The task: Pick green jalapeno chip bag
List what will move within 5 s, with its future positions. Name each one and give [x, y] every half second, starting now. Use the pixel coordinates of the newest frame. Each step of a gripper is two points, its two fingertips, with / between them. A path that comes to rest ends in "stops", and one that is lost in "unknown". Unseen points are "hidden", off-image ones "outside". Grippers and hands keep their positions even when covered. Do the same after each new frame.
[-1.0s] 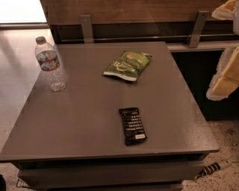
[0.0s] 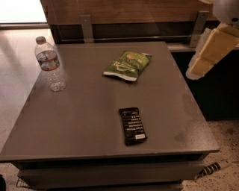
robot gripper with yellow fingers: [192, 76]/[201, 0] [166, 60]/[182, 1] [149, 52]/[165, 5] [142, 56]/[154, 17] [137, 60]/[148, 26] [133, 63]/[143, 33] [128, 66]/[139, 40] [125, 70]/[138, 47] [123, 75]/[132, 59] [123, 74]/[128, 63] [123, 72]/[126, 65]

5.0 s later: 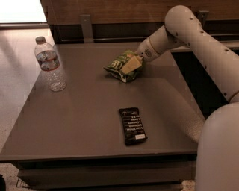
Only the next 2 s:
green jalapeno chip bag: [125, 66] [125, 66] [127, 64] [129, 59] [135, 48]
robot gripper with yellow fingers: [123, 72]/[126, 65] [123, 72]/[126, 65] [124, 70]/[128, 63] [128, 64]/[131, 57] [134, 54]/[137, 47]

